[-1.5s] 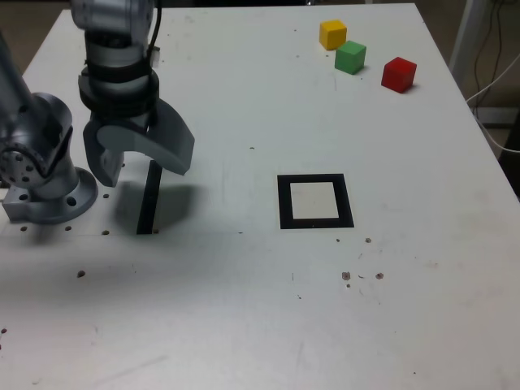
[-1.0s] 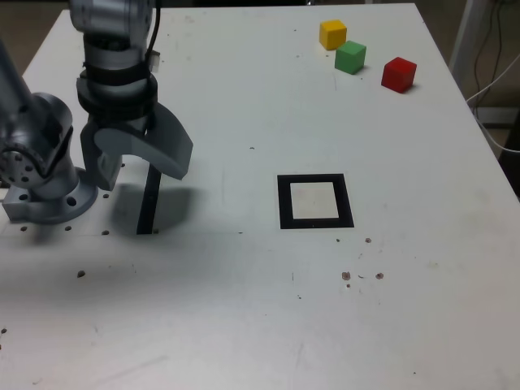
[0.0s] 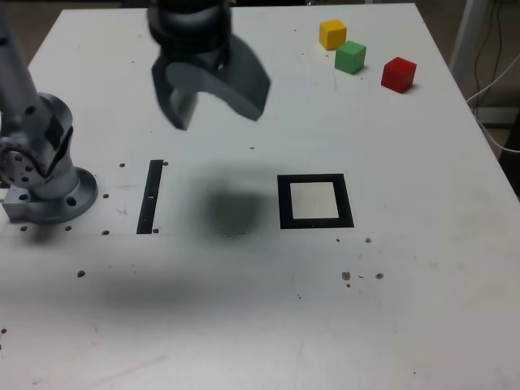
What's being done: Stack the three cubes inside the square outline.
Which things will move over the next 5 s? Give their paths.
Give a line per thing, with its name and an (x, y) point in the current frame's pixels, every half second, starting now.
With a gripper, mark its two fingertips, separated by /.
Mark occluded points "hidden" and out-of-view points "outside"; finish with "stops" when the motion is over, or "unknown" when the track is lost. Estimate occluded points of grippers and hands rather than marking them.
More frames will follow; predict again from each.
red cube: (399, 75) (399, 75) (399, 75) (399, 75) (399, 75) (399, 75) (398, 75) (395, 76) (392, 76) (393, 45) (384, 28)
gripper: (262, 133)/(189, 117) (323, 109)/(253, 81) (383, 62)/(316, 37) (439, 38)/(375, 20) (426, 76)/(374, 54) (426, 94)/(379, 73) (428, 97)/(385, 79) (407, 90)/(389, 83) (405, 90)/(391, 86) (418, 46)/(403, 44) (402, 42)/(385, 39)

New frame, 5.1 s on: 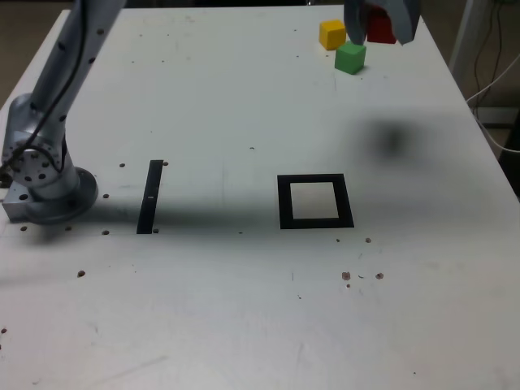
red cube: (382, 24) (338, 78) (295, 132) (299, 163) (309, 182) (311, 187) (312, 191) stops
gripper: (397, 39)/(379, 37) (310, 75)/(290, 75) (289, 158)/(270, 157) (313, 186)/(294, 185) (320, 197)/(298, 196) (332, 206)/(299, 205) (358, 209)/(299, 207) (360, 191)/(289, 191) (345, 132)/(274, 126) (334, 47)/(269, 39) (338, 17)/(282, 11)

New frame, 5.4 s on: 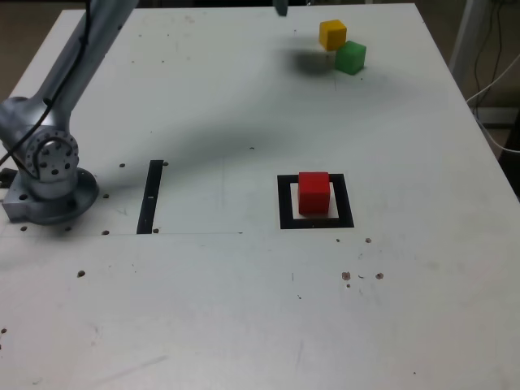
yellow cube: (332, 35) (332, 35) (332, 35) (333, 36) (334, 37) (335, 30) (337, 13) (340, 10) (344, 28) (314, 80) (268, 143)
gripper: (345, 9)/(292, 5) outside/(313, 3) (360, 27)/(314, 32) (364, 35)/(322, 40) (356, 40)/(327, 44) (348, 40)/(333, 43) (350, 34)/(335, 37) outside (363, 34)/(342, 33) (339, 78)/(315, 79) (282, 155)/(259, 152)

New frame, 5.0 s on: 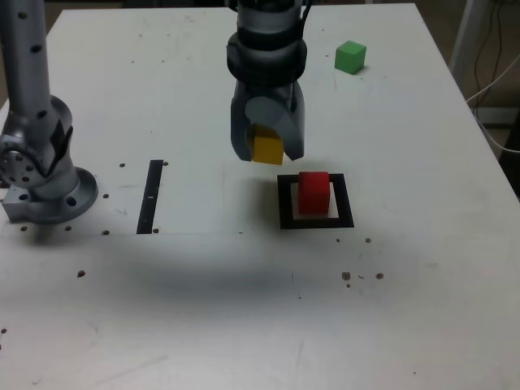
yellow cube: (268, 143) (297, 156) (311, 163) (316, 167) stops
gripper: (282, 155)/(259, 152) (312, 166)/(289, 164) (326, 174)/(302, 171) (344, 184)/(307, 179) (367, 185)/(293, 175) (359, 135)/(282, 124) (364, 37)/(294, 29) (370, 28)/(313, 9) (387, 36)/(336, 17) (376, 62)/(333, 44) (361, 65)/(335, 54)

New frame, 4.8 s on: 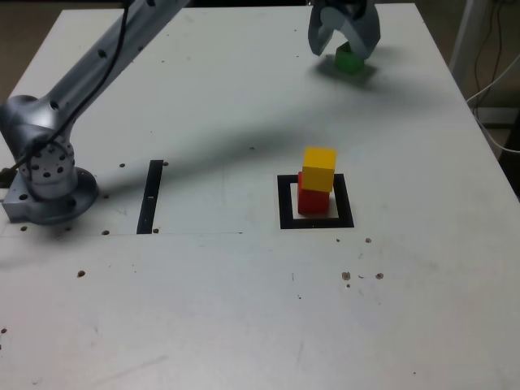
green cube: (350, 58) (343, 58) (335, 57) (347, 31) (314, 54) (310, 85) (308, 111) (311, 120) (313, 130) (315, 129) (312, 138)
gripper: (368, 65)/(334, 50) (352, 66)/(337, 60) (345, 64)/(335, 60) (358, 40)/(346, 35) (323, 66)/(309, 60) (312, 89)/(295, 85) (316, 125)/(299, 120) (319, 143)/(303, 139) (320, 152)/(303, 148) (319, 136)/(302, 132) (330, 162)/(303, 155)

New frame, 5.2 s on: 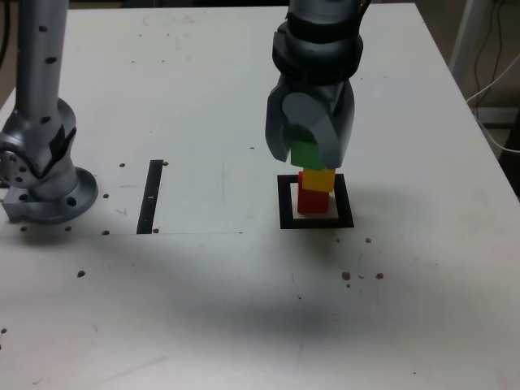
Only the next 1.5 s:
gripper: (333, 165)/(298, 155) (372, 160)/(295, 139) (352, 139)/(273, 120) (254, 127)/(176, 110)

